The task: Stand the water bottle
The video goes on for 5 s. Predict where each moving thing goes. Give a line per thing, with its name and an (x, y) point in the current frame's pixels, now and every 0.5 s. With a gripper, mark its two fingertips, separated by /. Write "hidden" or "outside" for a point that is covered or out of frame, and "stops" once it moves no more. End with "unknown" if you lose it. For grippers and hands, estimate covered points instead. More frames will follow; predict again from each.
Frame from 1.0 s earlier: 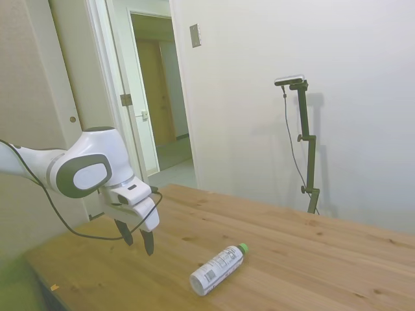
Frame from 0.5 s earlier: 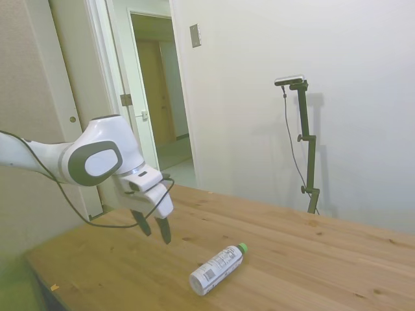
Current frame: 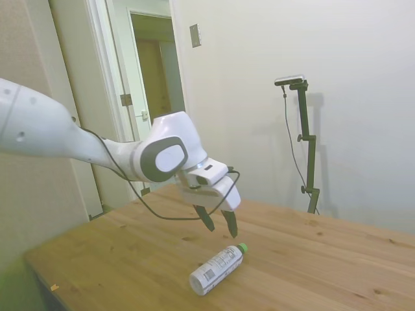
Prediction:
white water bottle with green cap: (218, 270) (218, 270) (218, 270) (218, 270) (217, 270) (215, 257) (214, 224) (216, 214) (234, 208) (249, 204) (255, 201)
gripper: (234, 233)/(213, 228) (253, 247)/(232, 240) (253, 255)/(233, 247) (252, 259)/(234, 250) (247, 258)/(237, 252) (245, 242)/(240, 238) (238, 200)/(235, 197) (236, 190)/(233, 187) (250, 183)/(248, 180) (257, 180)/(256, 178) (261, 178)/(260, 175)

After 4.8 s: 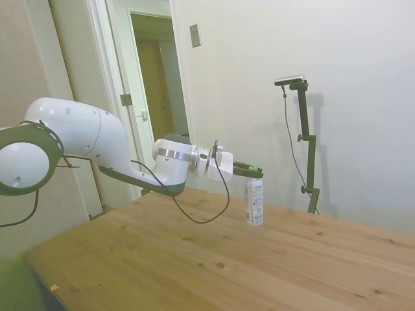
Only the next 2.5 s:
gripper: (259, 174)/(259, 172) (262, 180)/(262, 177) (262, 184)/(261, 181) (261, 186)/(260, 182) (248, 190)/(246, 183) (221, 186)/(215, 178)

